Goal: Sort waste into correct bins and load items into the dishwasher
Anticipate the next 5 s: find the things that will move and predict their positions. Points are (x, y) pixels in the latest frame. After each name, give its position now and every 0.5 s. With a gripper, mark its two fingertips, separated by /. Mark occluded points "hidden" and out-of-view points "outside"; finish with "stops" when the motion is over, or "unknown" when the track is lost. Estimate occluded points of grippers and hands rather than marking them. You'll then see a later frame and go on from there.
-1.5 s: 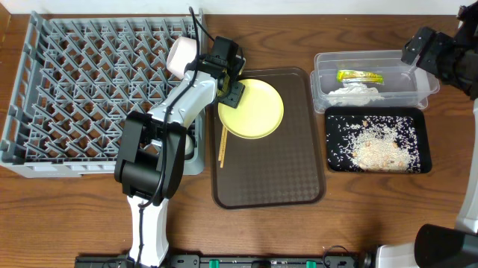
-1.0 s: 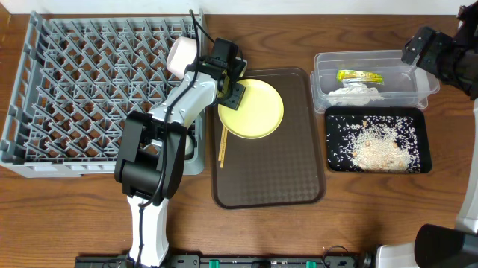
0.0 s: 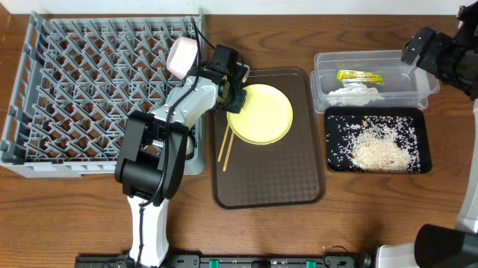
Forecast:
yellow plate: (260, 114) (262, 103) (265, 92) (250, 79) (207, 54) (173, 38) (139, 30) (130, 33) (133, 37) (134, 39) hidden
robot's left gripper: (234, 101)/(238, 103) (237, 99)/(238, 100) (237, 71)/(238, 72) (221, 57)/(222, 57) (175, 32)/(176, 32) (151, 14)/(153, 15) (127, 3)/(128, 3) (106, 3)/(107, 4) (112, 9)/(113, 10) (122, 15)/(123, 16) (120, 19)/(136, 28)

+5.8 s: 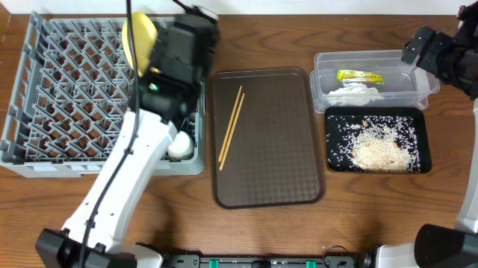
wooden chopstick: (230, 124) (230, 124) (230, 124) (230, 124) (230, 124) (230, 124) (228, 123) (220, 123) stops
wooden chopstick: (232, 132) (232, 132) (232, 132) (232, 132) (232, 132) (232, 132) (233, 132) (237, 134) (243, 136) stops
robot's left gripper: (177, 35)/(205, 48) (233, 104)/(259, 111) (238, 110)/(261, 114) (232, 114)/(254, 118) (235, 111)/(256, 117) (236, 109)/(257, 116) (238, 109)/(258, 115) (245, 113)/(249, 114) (249, 113)/(250, 113) (247, 88)/(253, 90) (240, 114)/(256, 121)

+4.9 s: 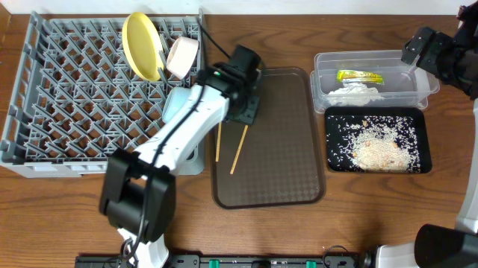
wooden chopstick: (243, 136) (243, 136) (243, 136) (243, 136) (243, 136) (243, 136) (245, 138) (246, 134) (214, 100) (148, 99) (136, 107)
robot's left gripper: (238, 109)/(253, 114) (239, 126)/(255, 134) (239, 135)/(254, 143) (236, 139)/(252, 147) (236, 139)/(249, 147) (238, 138)/(247, 143) (241, 143)/(242, 143) (242, 138)/(243, 139) (209, 101)/(210, 101) (137, 94)/(139, 95) (129, 98)/(142, 101)

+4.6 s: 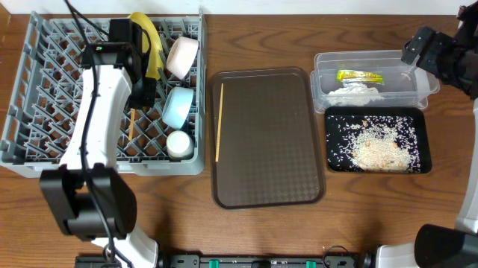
wooden chopstick: (135, 98) (137, 108) (149, 105) (146, 108) (143, 111) (140, 114) (143, 116) (145, 118) stops
robot's left gripper: (134, 96)/(136, 96) (128, 98)/(143, 102) (136, 98)/(151, 102) (119, 98)/(136, 99) (111, 102)/(127, 102) (112, 114)/(128, 114) (113, 119)/(128, 118) (146, 99)/(161, 99) (174, 96)/(189, 98) (225, 89)/(239, 92) (220, 114)/(233, 117)

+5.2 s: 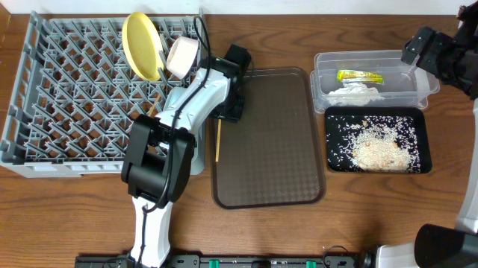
wooden chopstick: (220, 123) (220, 123) (220, 123) (217, 119) (213, 114) (210, 110) (152, 100) (147, 111) (147, 121) stops
wooden chopstick: (147, 119) (147, 119) (147, 119) hidden hidden hidden (147, 119) (147, 119) (158, 123) stops
robot's left gripper: (217, 113)/(231, 116) (215, 116)/(227, 120) (218, 118)/(230, 122) (224, 125)/(229, 126) (225, 130)/(227, 130) (218, 105)/(219, 105) (149, 89)/(151, 89) (142, 102)/(151, 105) (139, 104)/(152, 107) (124, 83)/(143, 81) (107, 93)/(145, 81)

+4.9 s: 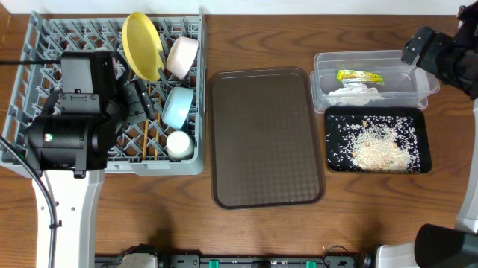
robot's left gripper: (104, 92)/(142, 82) (108, 94)/(148, 81) (108, 95)/(149, 81) (108, 95)/(149, 81) (108, 95)/(149, 81) (108, 95)/(149, 81) (108, 95)/(149, 81) (108, 95)/(149, 81) (106, 95)/(147, 81) (97, 94)/(137, 79) (95, 141)/(131, 125)
robot's right gripper: (404, 47)/(443, 67) (404, 47)/(443, 66) (405, 48)/(445, 67) (371, 61)/(419, 61) (359, 123)/(402, 124) (356, 145)/(397, 147) (347, 154)/(387, 153) stops

